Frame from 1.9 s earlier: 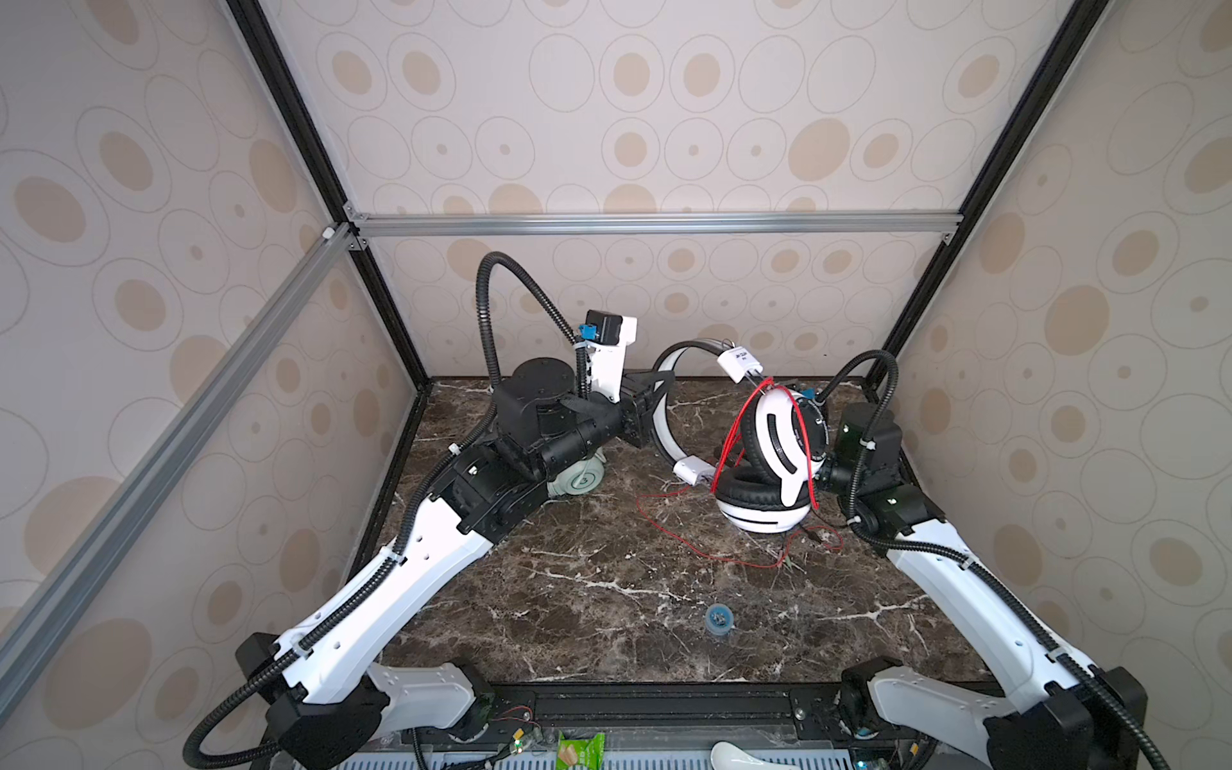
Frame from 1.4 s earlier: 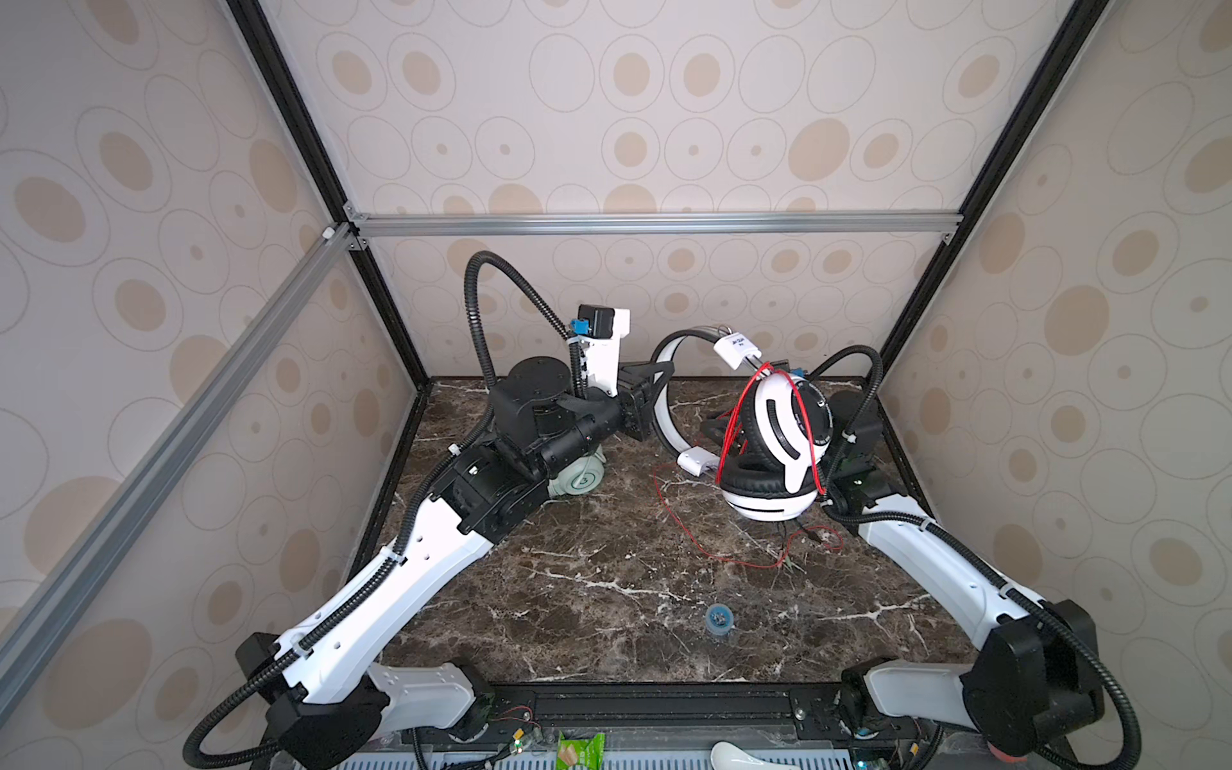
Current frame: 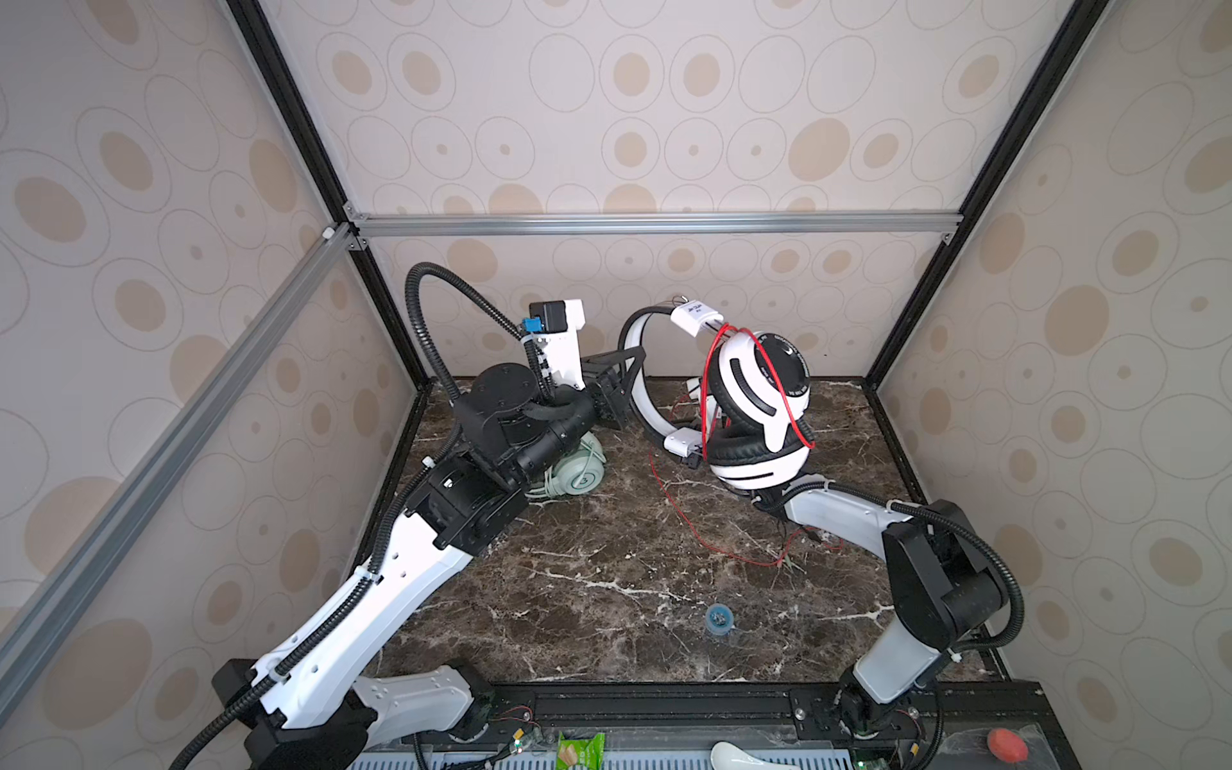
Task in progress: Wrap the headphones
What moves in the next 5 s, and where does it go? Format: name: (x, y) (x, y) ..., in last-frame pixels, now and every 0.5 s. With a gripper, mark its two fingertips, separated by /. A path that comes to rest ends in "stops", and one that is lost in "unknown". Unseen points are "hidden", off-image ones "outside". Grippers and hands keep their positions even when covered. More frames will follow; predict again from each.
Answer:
white and black headphones with red cable: (732, 404) (662, 341) (648, 341) (633, 341) (624, 378) (623, 440) (633, 488) (647, 497) (655, 490) (664, 483) (679, 436)
robot's left gripper: (640, 350)/(641, 350) (569, 323)/(570, 323) (537, 333)/(538, 333) (542, 324)/(543, 323) (541, 351)/(543, 351) (556, 412)/(557, 412) (569, 450)/(570, 450) (591, 457)/(592, 458) (597, 446)/(599, 446) (607, 421)/(608, 421) (610, 372)/(611, 372)
robot's right gripper: (644, 434)/(649, 430) (636, 450)/(636, 450) (646, 492)/(646, 492) (660, 524)/(660, 524) (659, 511)/(660, 510) (663, 479)/(663, 479) (680, 446)/(680, 446) (679, 443)/(679, 442) (686, 438)/(689, 435) (683, 438)/(687, 433) (676, 452)/(680, 448)

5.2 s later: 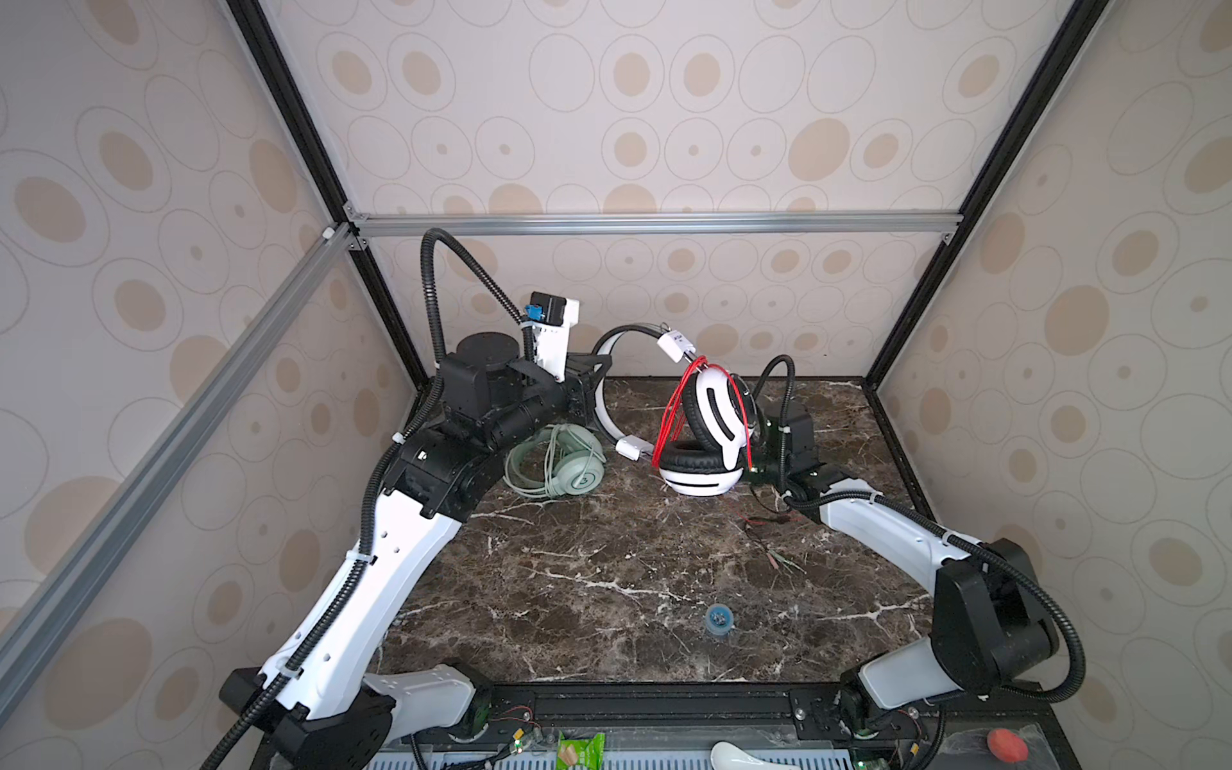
white and black headphones with red cable: (685, 418) (687, 377) (677, 341) (660, 316) (641, 321) (633, 355) (628, 404) (632, 450) (641, 482) (654, 482) (667, 481)
robot's left gripper: (611, 360)/(612, 360) (604, 333)/(605, 333) (593, 310)/(594, 310) (571, 309)/(572, 308) (557, 315)/(558, 314) (543, 349)/(544, 349) (554, 385)/(555, 385) (571, 409)/(572, 410) (585, 431)/(586, 432) (600, 438)/(602, 439) (612, 423)/(613, 423)
robot's right gripper: (676, 460)/(681, 457) (676, 472)/(679, 470) (678, 475)/(678, 475) (670, 499)/(670, 499) (662, 520)/(662, 520) (659, 520)/(659, 520) (666, 484)/(666, 484) (674, 443)/(674, 443) (691, 430)/(691, 430) (693, 436)/(695, 435) (697, 439)/(701, 435)

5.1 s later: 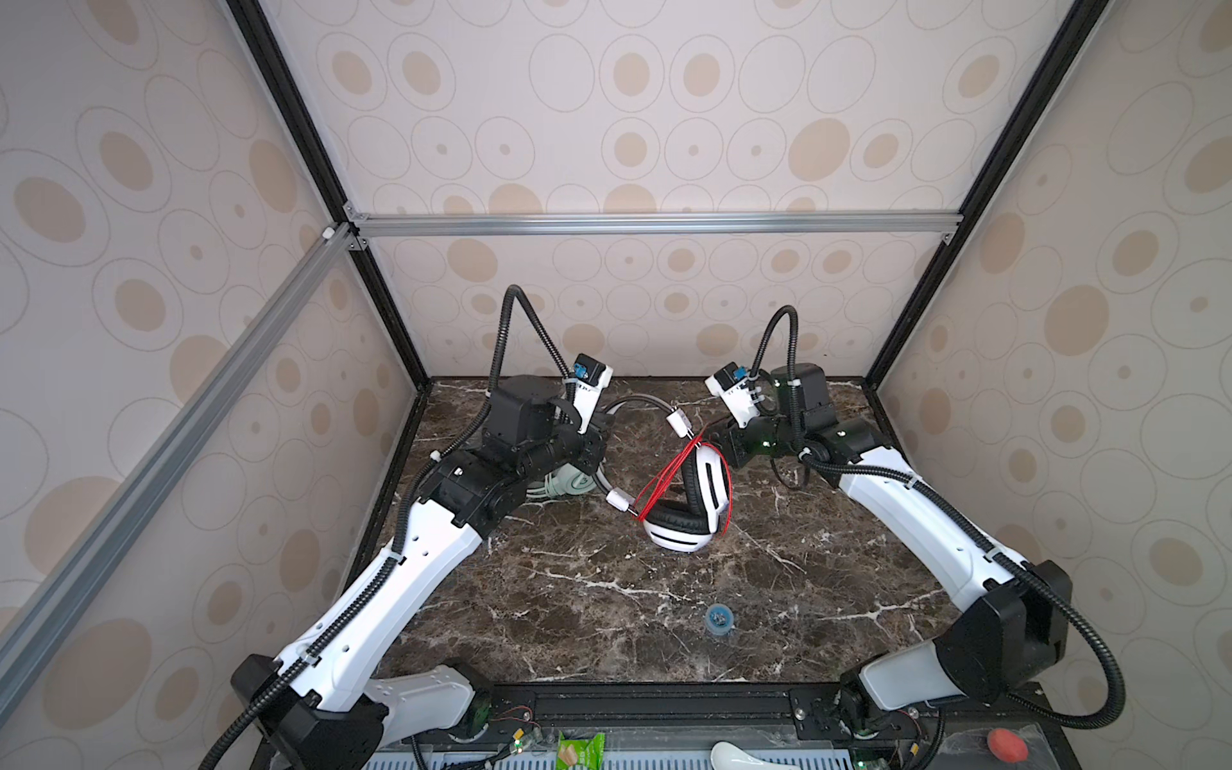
white and black headphones with red cable: (670, 481) (687, 447) (689, 445) (693, 429) (694, 424) (694, 418) (695, 412) (698, 401) (699, 396) stops
robot's left gripper: (614, 418)/(615, 418) (625, 378)/(627, 378) (626, 376)/(627, 376) (627, 358)/(628, 358) (619, 349)/(620, 350) (622, 341)/(623, 342) (619, 340)/(620, 340) (621, 326)/(622, 327) stops
robot's right gripper: (696, 437)/(700, 433) (688, 450)/(695, 445) (692, 473)/(699, 466) (692, 489)/(698, 481) (693, 500)/(698, 492) (694, 497)/(699, 488) (700, 496)/(705, 485) (710, 506)/(721, 489) (699, 506)/(710, 492) (688, 497)/(696, 489) (680, 490)/(682, 488)

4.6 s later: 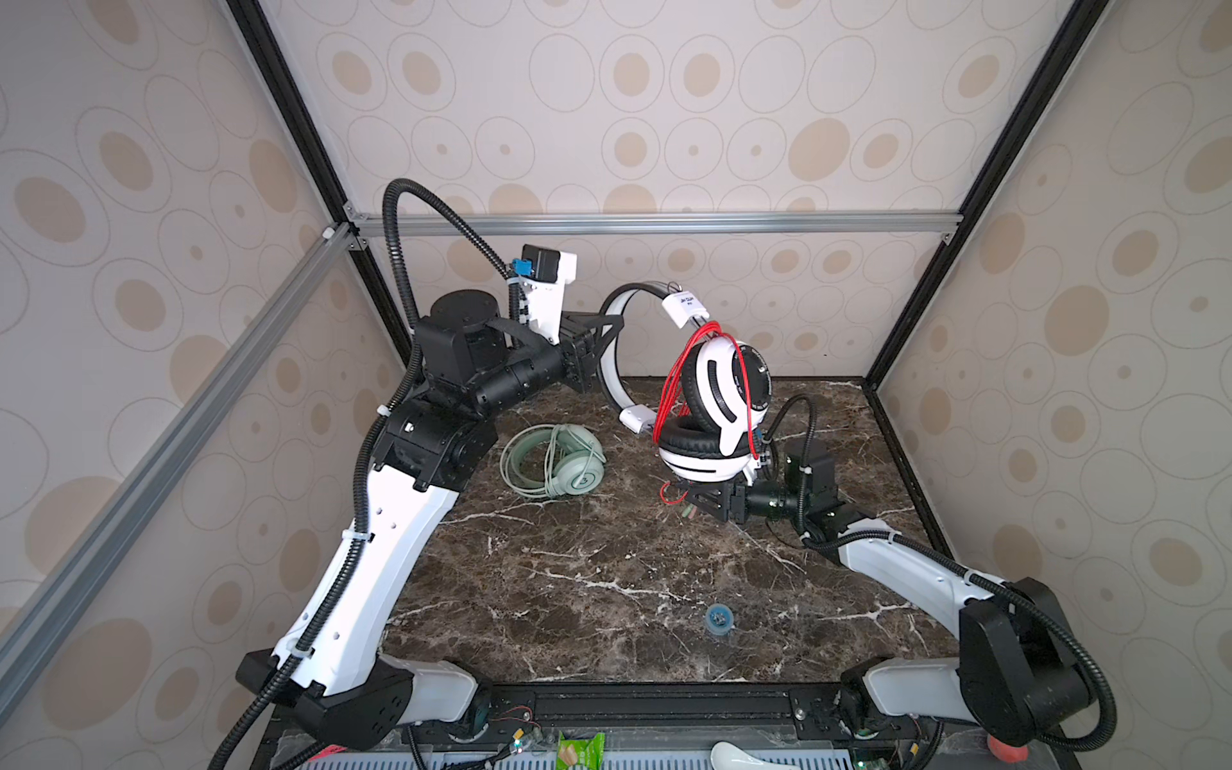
white and black headphones with red cable: (697, 393) (694, 386) (675, 336) (644, 311) (633, 322) (630, 341) (628, 358) (623, 387) (624, 435) (630, 471) (636, 485)
robot's left gripper: (619, 320)/(620, 320) (615, 322)/(616, 322) (582, 289)/(584, 289) (553, 279)/(554, 278) (547, 300)/(549, 300) (549, 323)/(550, 323) (552, 339)/(553, 339) (550, 359)/(551, 358) (566, 396)/(567, 396) (576, 419)/(577, 419) (576, 429)/(577, 430)
robot's right gripper: (686, 495)/(692, 489) (680, 489)/(681, 489) (684, 521)/(684, 521) (678, 561)/(678, 560) (665, 572)/(665, 571) (639, 553)/(639, 551) (602, 537)/(602, 535) (613, 468)/(613, 466) (654, 363)/(655, 362) (703, 326)/(704, 326) (727, 327)/(728, 327)

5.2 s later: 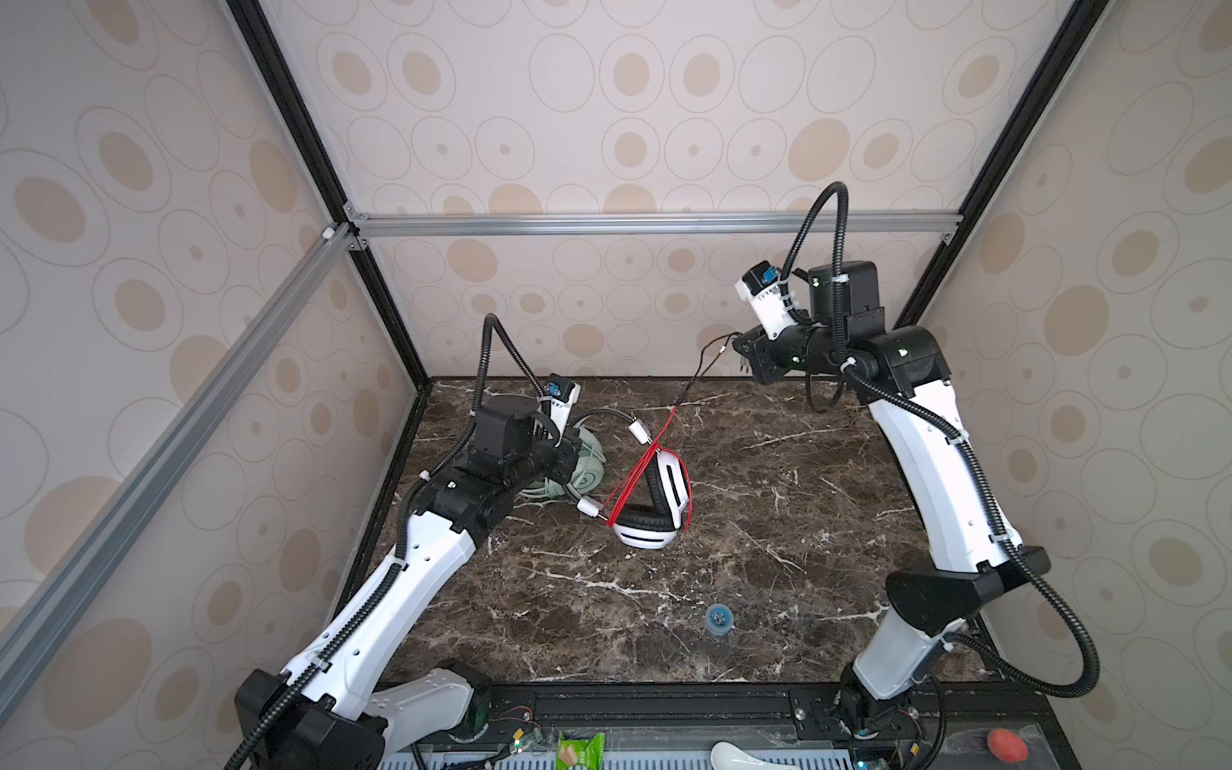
white and black headphones with red cable: (637, 487) (652, 452) (680, 387) (689, 339) (702, 308) (696, 306) (687, 316) (680, 330) (680, 367) (683, 411) (686, 430)
robot's left gripper: (579, 431)/(580, 432) (587, 390)/(588, 390) (608, 326)/(609, 326) (606, 299)/(607, 299) (617, 301)/(618, 300) (599, 308)/(600, 307) (597, 323)/(598, 322) (587, 331)/(588, 330) (600, 360)/(601, 360) (604, 396)/(605, 396) (618, 403)/(619, 403)
robot's right gripper: (734, 344)/(735, 343) (731, 382)/(732, 382) (715, 378)/(715, 378) (697, 379)/(698, 379) (692, 392)/(692, 391) (701, 400)/(702, 399) (679, 421)/(680, 420) (675, 420)/(676, 419) (674, 430)/(675, 429) (670, 451)/(671, 450) (679, 455)/(680, 454)

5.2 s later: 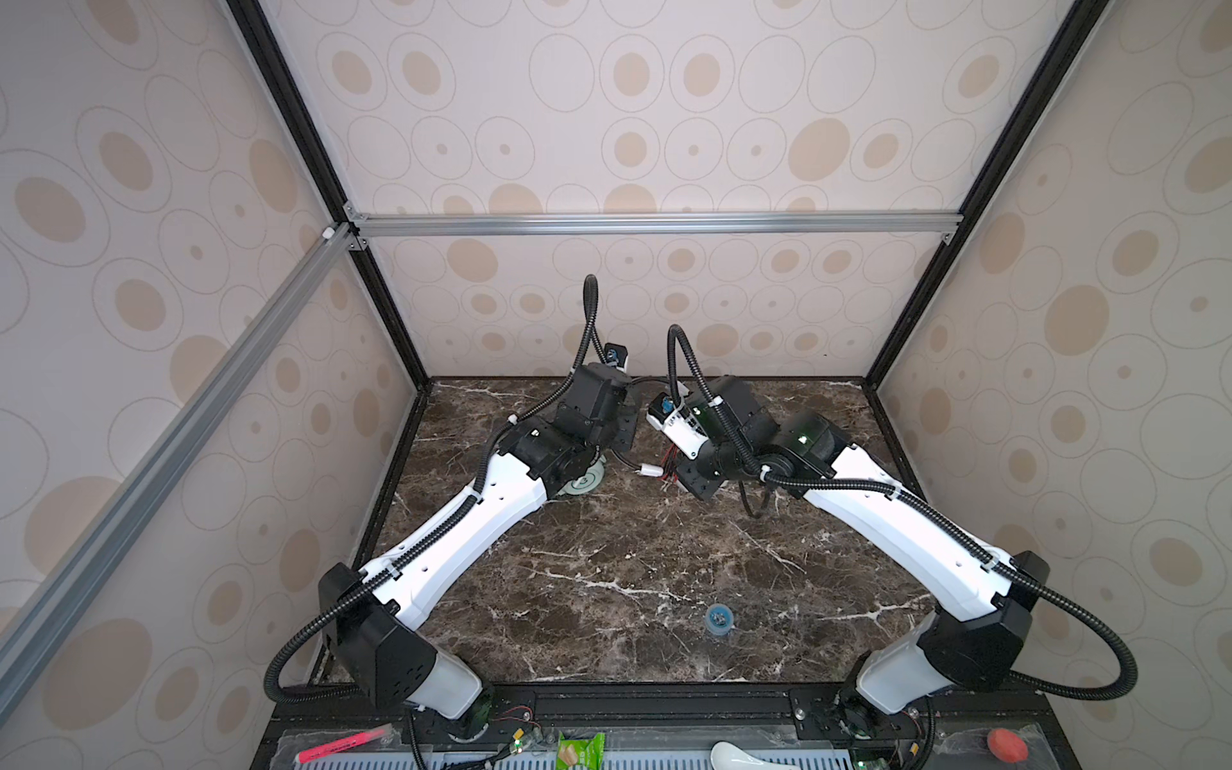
white and black headphones with red cable: (687, 435) (690, 451) (693, 465) (693, 473) (695, 491) (698, 501) (708, 506) (703, 468) (693, 420) (699, 401) (704, 383)
robot's left gripper: (620, 409)/(621, 409) (635, 419)/(636, 419) (642, 422)/(643, 423) (644, 423)/(645, 424) (648, 428)/(649, 429) (647, 438)/(648, 438) (657, 448)/(658, 449) (650, 399)/(651, 399) (627, 365)/(628, 365) (630, 333)/(631, 333) (629, 331)/(630, 331)
robot's right gripper: (678, 462)/(679, 461) (676, 475)/(677, 473) (669, 475)/(670, 473) (661, 475)/(662, 473) (650, 468)/(651, 463) (650, 457)/(651, 454) (700, 430)/(722, 396) (775, 396)/(801, 379) (764, 405)/(790, 378) (742, 436)/(761, 411) (712, 445)/(727, 417)

